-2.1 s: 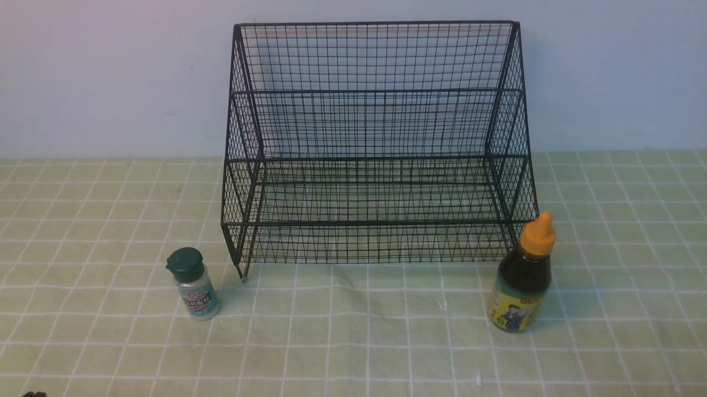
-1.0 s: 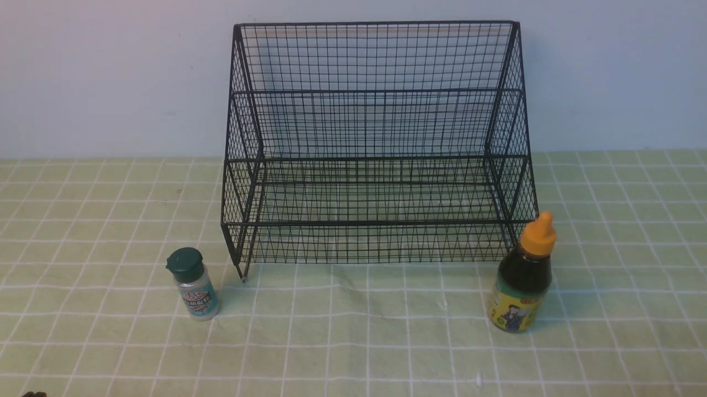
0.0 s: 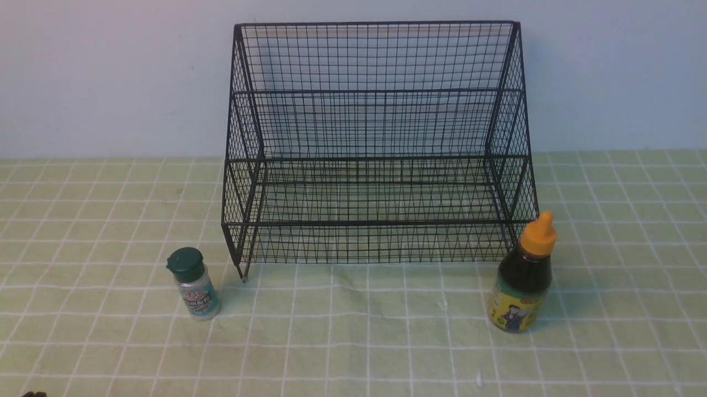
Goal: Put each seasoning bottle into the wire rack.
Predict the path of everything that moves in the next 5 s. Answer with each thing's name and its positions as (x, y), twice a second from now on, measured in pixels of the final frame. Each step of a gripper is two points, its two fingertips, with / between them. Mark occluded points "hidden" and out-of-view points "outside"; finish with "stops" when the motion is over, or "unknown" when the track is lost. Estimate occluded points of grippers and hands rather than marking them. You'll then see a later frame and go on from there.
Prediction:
dark sauce bottle with orange cap: (523, 277) (523, 277) (524, 278) (527, 279) (542, 247) (542, 180) (506, 161) (491, 186) (485, 196) stops
robot's right gripper: outside (660, 205)/(660, 205) (576, 213)/(584, 212) (515, 234)/(568, 229) (536, 252)/(564, 246) (565, 92)/(598, 88) (494, 131)/(521, 127) (476, 167)/(505, 163) (574, 32)/(610, 27) outside outside

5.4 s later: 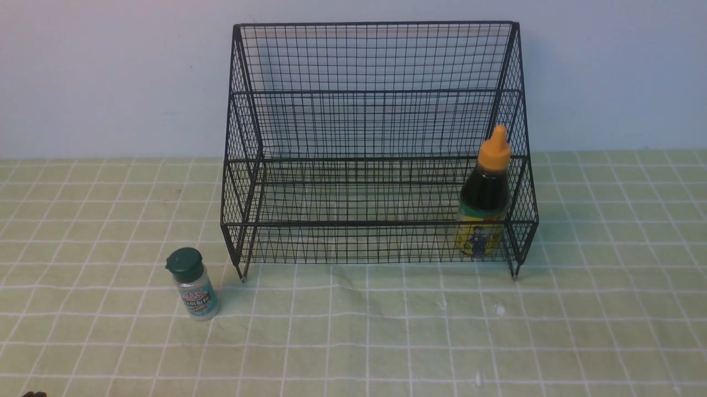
small shaker with green cap: (192, 283) (192, 283) (192, 283) (192, 283) (192, 283) (192, 283) (192, 283) (192, 283) (193, 285) (193, 288) (172, 218)
robot's left gripper: outside outside outside outside (10, 353)/(10, 353) outside (101, 275)/(101, 275) (162, 244)/(163, 244) (165, 238)/(207, 255) (181, 265)/(208, 277) (153, 209)/(180, 220)

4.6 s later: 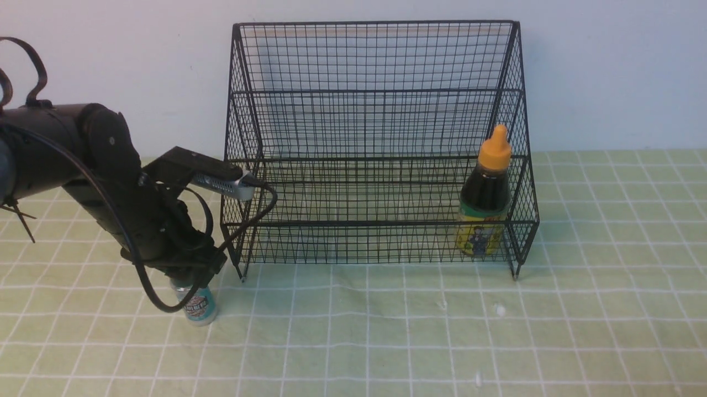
small shaker with green cap: (193, 289) (167, 201) (220, 161) (242, 184) (262, 207) (273, 210) stops
robot's left gripper: (182, 269)/(205, 279) (148, 172)/(176, 183) (199, 133)/(226, 140) (234, 162)/(258, 170) (259, 193)/(281, 206) (261, 180)/(291, 199) (185, 58)/(185, 59) (47, 158)/(47, 158) outside outside outside

